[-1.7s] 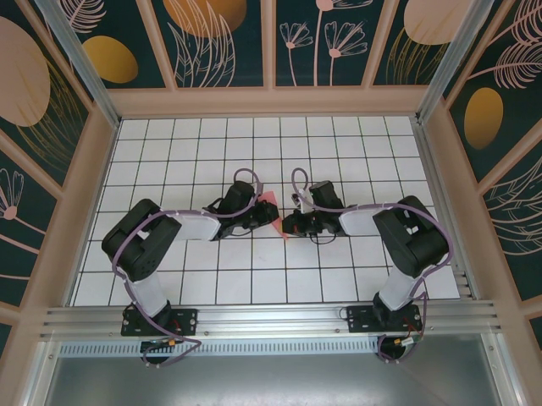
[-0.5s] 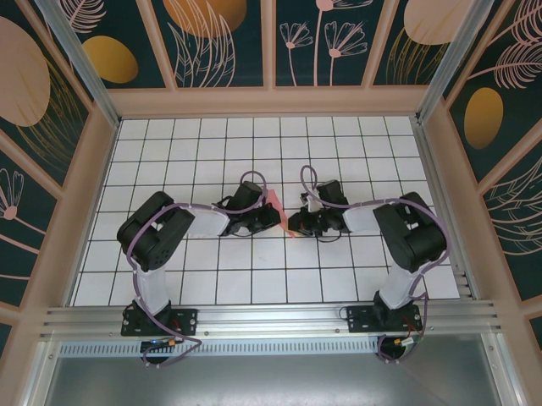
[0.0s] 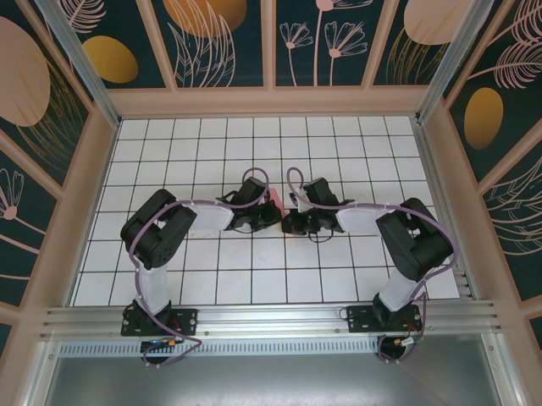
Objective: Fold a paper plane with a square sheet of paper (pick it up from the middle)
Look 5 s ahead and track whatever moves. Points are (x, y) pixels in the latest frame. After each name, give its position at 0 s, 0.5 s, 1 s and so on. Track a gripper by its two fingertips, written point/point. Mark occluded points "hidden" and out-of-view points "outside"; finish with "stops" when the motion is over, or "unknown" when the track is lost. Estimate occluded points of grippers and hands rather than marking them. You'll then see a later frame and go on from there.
robot's left gripper: (278, 219)/(280, 218) (278, 218)/(280, 218) (278, 218)/(280, 217) (278, 217)/(280, 216) (275, 211)/(279, 210) (265, 204)/(271, 203) (249, 194)/(256, 191) (232, 189)/(243, 184) (254, 198)/(273, 192) (265, 204)/(284, 199) (261, 210)/(273, 207)
robot's right gripper: (281, 229)/(282, 229) (285, 228)/(286, 228) (288, 225)/(288, 225) (288, 225)/(288, 226) (288, 226)/(288, 226) (288, 226)/(289, 226) (288, 225)/(289, 226) (288, 220)/(290, 221) (310, 203)/(322, 208) (326, 204)/(338, 211) (328, 204)/(340, 212)

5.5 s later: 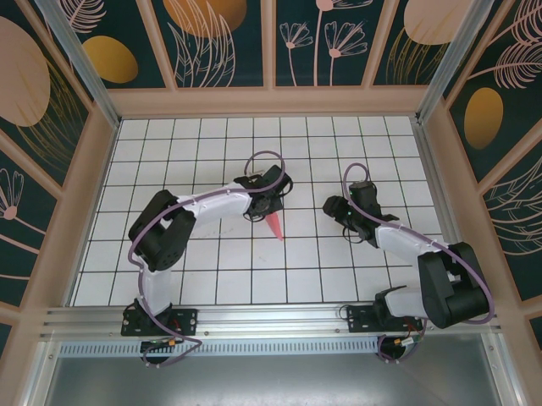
pink folded paper plane: (269, 212) (280, 217) (287, 220) (280, 222) (281, 222) (281, 222) (281, 222) (280, 222) (280, 222) (281, 221) (284, 219)
robot's left gripper: (266, 206)/(267, 206) (282, 199)/(282, 198) (275, 220)/(276, 220) (272, 223)/(272, 223) stops
robot's right gripper: (328, 205)/(340, 213) (318, 199)/(326, 204) (300, 216)/(307, 218) (284, 220)/(289, 221) (282, 220)/(286, 221) (286, 221)/(293, 222) (281, 221)/(287, 222) (287, 218)/(298, 220) (289, 216)/(300, 220) (296, 218)/(296, 218) (299, 220)/(299, 221)

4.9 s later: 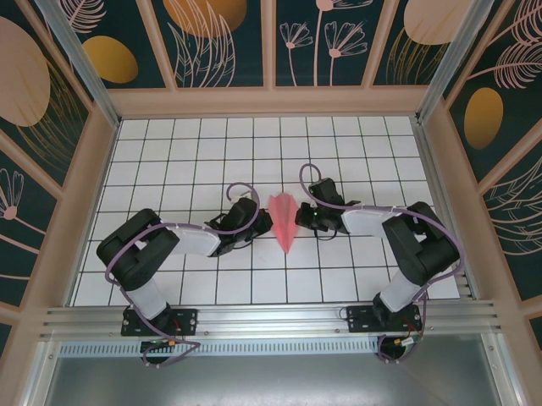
pink folded paper plane: (284, 219) (283, 220) (283, 220) (283, 220) (284, 220) (287, 218) (296, 215) (296, 212) (301, 189) (302, 178) (301, 178)
robot's left gripper: (269, 220)/(270, 219) (269, 221)/(270, 221) (271, 219)/(272, 219) (271, 219)/(272, 219) (271, 219)/(272, 219) (267, 220)/(274, 217) (239, 219)/(259, 209) (230, 223)/(255, 211) (227, 224)/(251, 212) (227, 224)/(251, 212) (226, 212)/(251, 199)
robot's right gripper: (298, 219)/(299, 219) (293, 212)/(299, 214) (287, 219)/(293, 221) (284, 227)/(293, 229) (280, 231)/(289, 232) (286, 228)/(288, 228) (298, 222)/(300, 222) (297, 223)/(301, 223) (303, 198)/(303, 198) (303, 187)/(307, 187) (299, 183)/(311, 184)

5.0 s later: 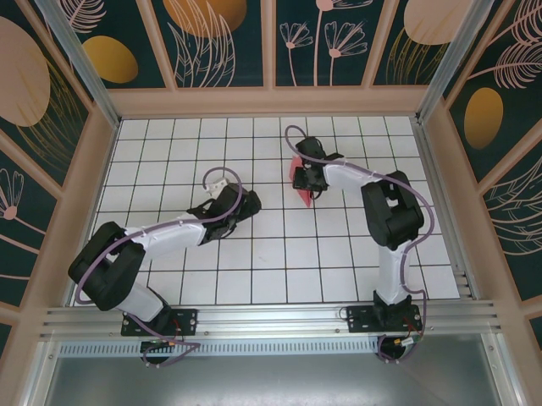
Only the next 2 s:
robot's left gripper: (226, 212)/(252, 200) (179, 182)/(208, 168) (127, 210)/(156, 194) (134, 201)/(165, 191) (141, 189)/(171, 182)
robot's right gripper: (299, 183)/(311, 184) (337, 141)/(366, 150) (388, 185)/(414, 200) (376, 178)/(404, 188) (371, 179)/(399, 186)

